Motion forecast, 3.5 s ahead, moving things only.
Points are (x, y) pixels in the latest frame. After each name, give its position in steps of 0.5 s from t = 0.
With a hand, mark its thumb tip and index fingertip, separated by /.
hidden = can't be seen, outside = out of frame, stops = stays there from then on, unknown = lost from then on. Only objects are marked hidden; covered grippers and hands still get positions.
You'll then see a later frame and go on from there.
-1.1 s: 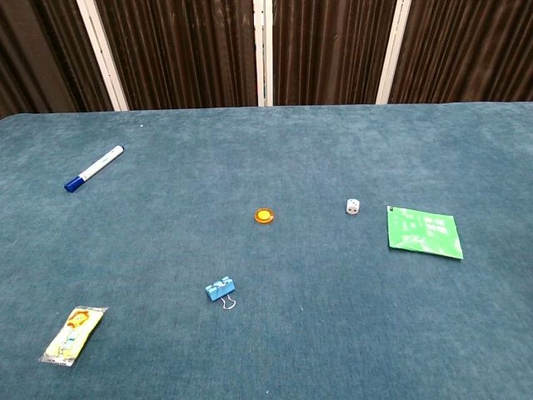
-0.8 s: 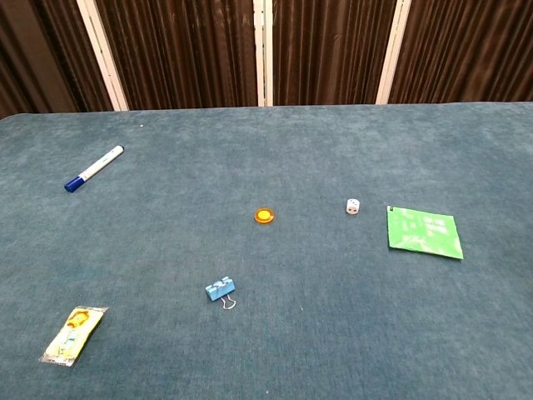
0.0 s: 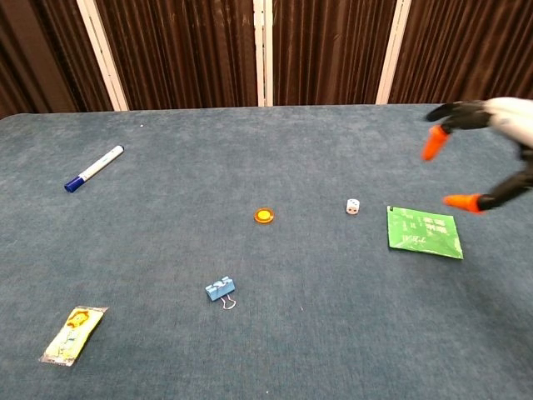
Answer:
white die: (353, 207) (353, 207) (353, 207) (353, 207) (355, 209) (352, 191) (358, 157) (382, 183)
robot hand with orange fingertips: (446, 200)/(426, 157) (357, 206)/(345, 168) (353, 208)/(347, 184) (352, 210)/(348, 192) (351, 213)/(349, 203) (348, 197)/(345, 186) (351, 156)/(345, 143) (361, 151)/(348, 129)

